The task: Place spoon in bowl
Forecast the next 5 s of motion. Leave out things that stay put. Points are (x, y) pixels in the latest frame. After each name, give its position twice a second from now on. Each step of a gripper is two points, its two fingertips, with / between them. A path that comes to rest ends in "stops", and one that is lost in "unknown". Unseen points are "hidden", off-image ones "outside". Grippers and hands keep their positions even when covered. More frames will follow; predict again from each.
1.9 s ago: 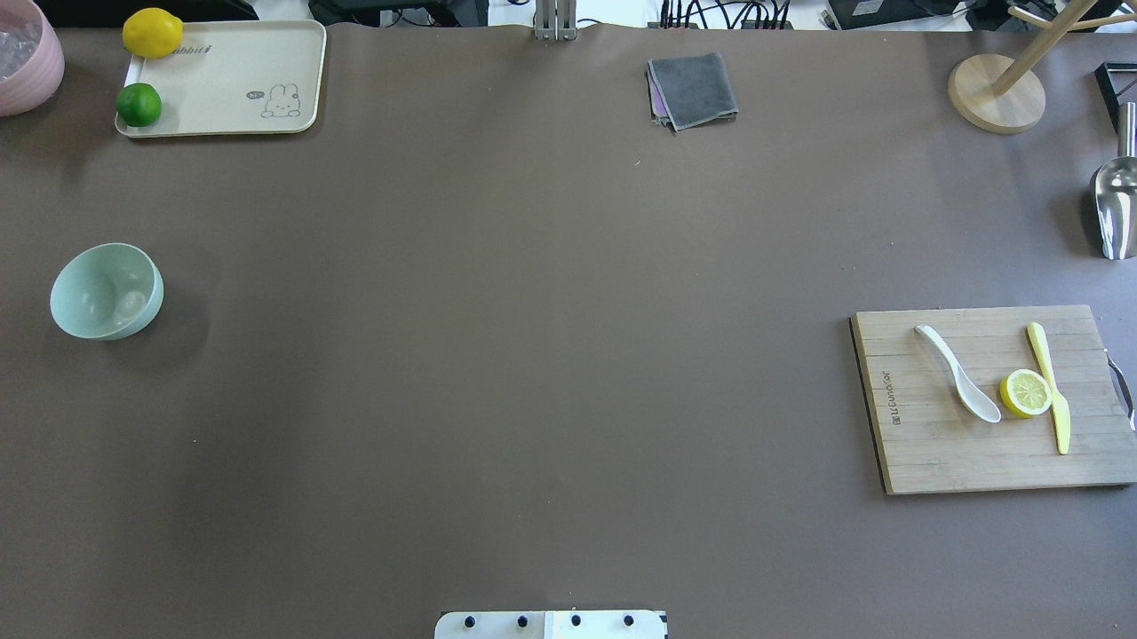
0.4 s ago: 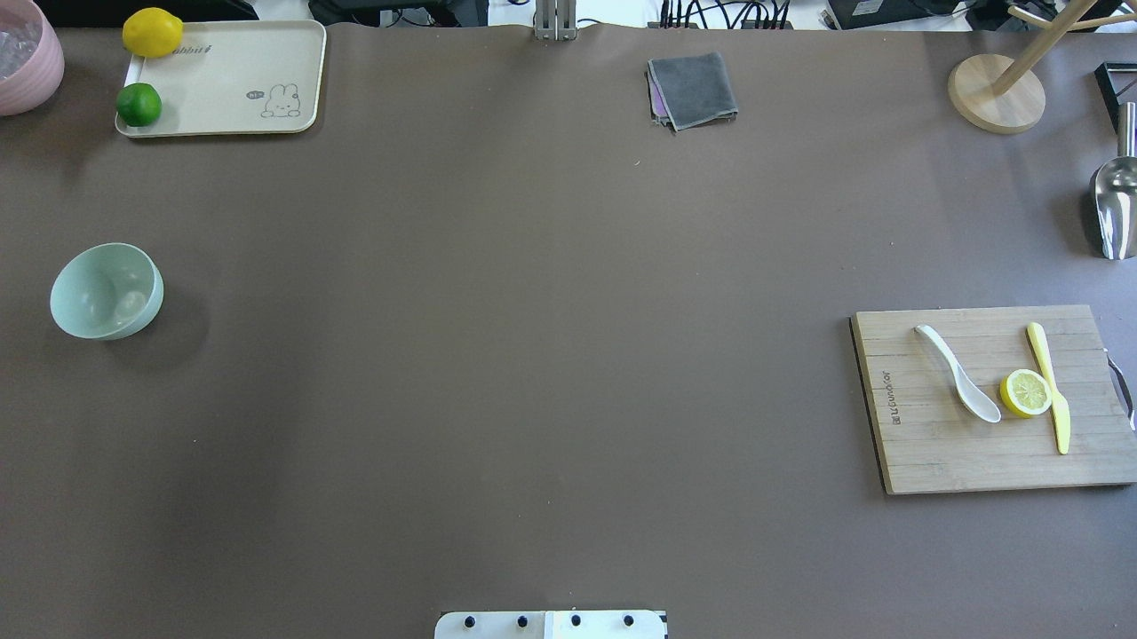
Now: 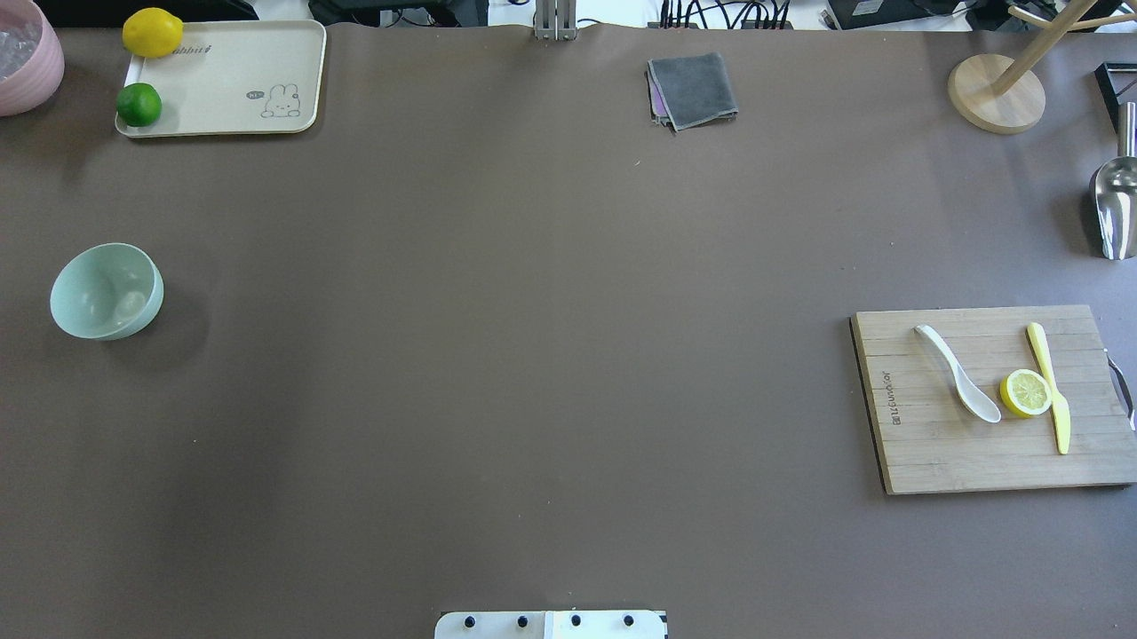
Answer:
pale green bowl: (107, 291) (107, 291) (107, 291) (107, 291) (107, 291) (107, 291) (107, 291) (109, 292) (113, 299) (193, 242) (306, 204)
robot's left gripper: outside outside outside outside outside/(21, 227) (1, 246)/(55, 260) (24, 265)/(76, 281) (53, 285)/(97, 301) (85, 293)/(93, 297) (150, 251)/(152, 251) (281, 214)/(284, 214)
robot's right gripper: outside outside outside outside outside outside outside outside outside outside (1081, 244)/outside

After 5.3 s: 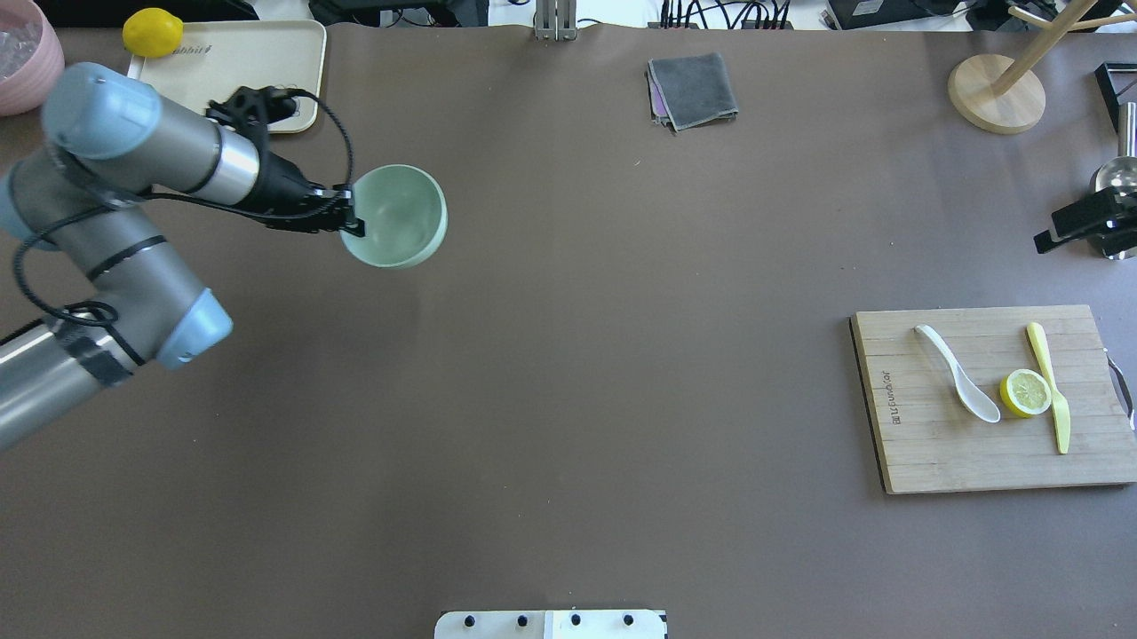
pale green bowl: (394, 217) (525, 277) (539, 290) (543, 298) (547, 307) stops
robot's left gripper: (387, 236)/(389, 235) (487, 287)/(490, 287) (504, 314)/(507, 314) (485, 302)/(527, 298) (418, 219)/(482, 215) (358, 174)/(423, 182) (345, 171)/(410, 180) stops
robot's right gripper: (1027, 248)/(1091, 249) (976, 260)/(1039, 257) (963, 269)/(1024, 265) (954, 271)/(1015, 267) (912, 304)/(972, 291) (903, 327)/(961, 310) (912, 352)/(967, 330) (910, 365)/(964, 343) (909, 371)/(959, 350) (921, 371)/(948, 360) (926, 368)/(944, 360)

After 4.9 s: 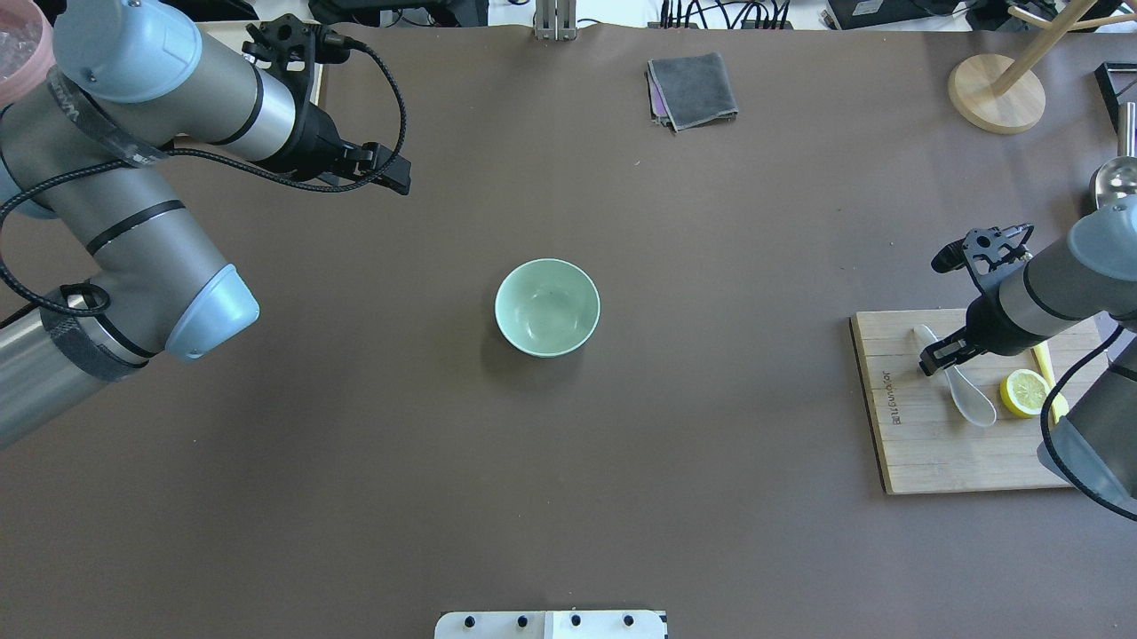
white ceramic spoon: (959, 380) (958, 368) (945, 339) (841, 295) (743, 273) (670, 277) (596, 281) (557, 288) (551, 296) stops
robot's left gripper: (342, 177)/(406, 187) (343, 180)/(406, 189) (330, 187)/(392, 197) (223, 158)/(282, 187) (78, 154)/(142, 185) outside/(51, 203) outside/(37, 205) outside/(32, 205) outside/(31, 201) outside outside
robot's right gripper: (924, 369)/(946, 360) (932, 354)/(937, 352) (913, 307)/(918, 306) (809, 246)/(814, 246) (699, 234)/(704, 235) (603, 228)/(609, 230) (566, 243)/(571, 244) (553, 245)/(559, 246) (527, 224)/(575, 234) (638, 182)/(708, 187) (849, 188)/(919, 185)

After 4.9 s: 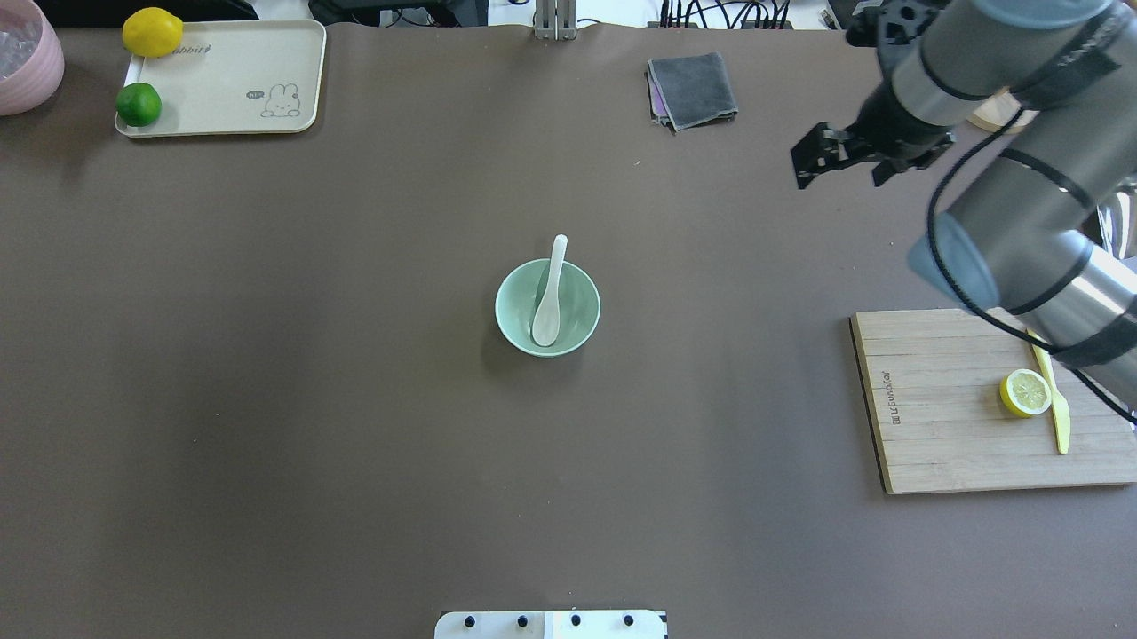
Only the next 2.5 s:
robot's right gripper: (786, 183)/(856, 180) (997, 199)/(1065, 191) outside outside outside outside

